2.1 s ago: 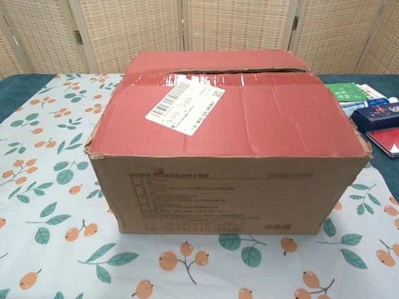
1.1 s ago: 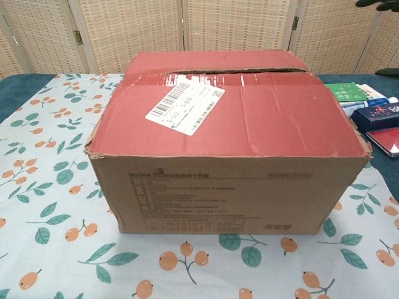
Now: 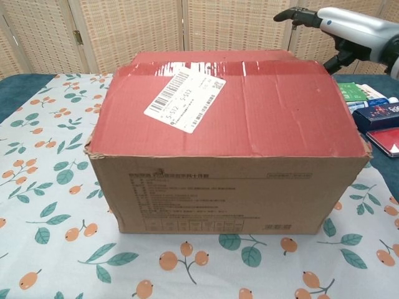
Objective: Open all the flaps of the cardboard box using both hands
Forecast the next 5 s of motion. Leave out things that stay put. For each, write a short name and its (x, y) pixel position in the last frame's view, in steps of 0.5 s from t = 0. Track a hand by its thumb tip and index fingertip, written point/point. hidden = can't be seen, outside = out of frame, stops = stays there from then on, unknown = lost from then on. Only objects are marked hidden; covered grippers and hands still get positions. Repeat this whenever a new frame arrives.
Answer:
red and brown cardboard box: (226, 140) (225, 131) (224, 125) (221, 138) (221, 138) (221, 138) (221, 138) (221, 138) (221, 136) (223, 115) (221, 128)
right robot hand: (299, 74)/(274, 19) (262, 36)/(246, 0) (254, 6)/(240, 0) outside (285, 5)/(269, 0) (327, 15)/(304, 5) (327, 32)/(299, 27) (322, 42)/(289, 39) (325, 11)/(282, 14) (327, 0)/(281, 0) outside

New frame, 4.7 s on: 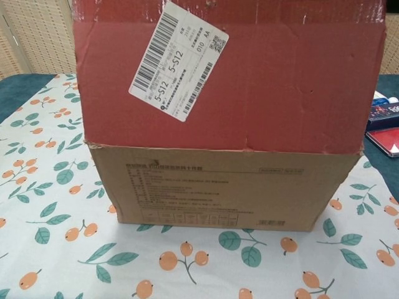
red and brown cardboard box: (224, 107) (219, 142) (218, 166) (221, 173) (220, 177) (220, 178) (220, 178) (220, 178) (230, 177) (240, 172) (247, 167)
right robot hand: outside outside (374, 0)/(319, 14) (362, 37)/(298, 28) (258, 12)/(243, 6) (202, 42)/(216, 41) (186, 75)/(208, 75) (193, 91)/(212, 89) (219, 80)/(234, 78) (273, 25)/(286, 32) outside

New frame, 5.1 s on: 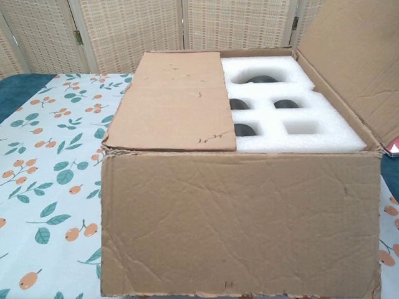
red and brown cardboard box: (248, 166) (241, 178) stops
left robot hand: outside outside outside (74, 12)/(100, 14) (168, 34)/(171, 57) (164, 28)/(163, 54) (142, 13)/(142, 45) (145, 43)/(145, 62) (188, 64)/(188, 78) (192, 52)/(198, 85) (218, 44)/(223, 83)

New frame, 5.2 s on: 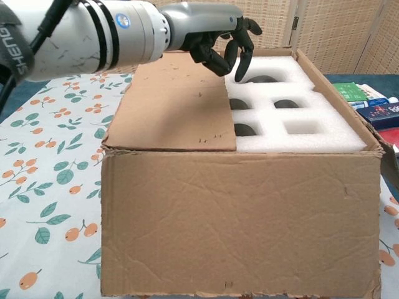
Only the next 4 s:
red and brown cardboard box: (241, 178) (241, 178) (241, 178) (241, 178) (238, 177) (234, 175) (231, 167) (222, 166) (219, 173)
left robot hand: (234, 42)/(238, 81) (247, 57)/(249, 92) (239, 58)/(239, 91) (229, 61)/(228, 92) (218, 50)/(218, 80) (199, 8)/(203, 38) (166, 0)/(173, 2) outside outside

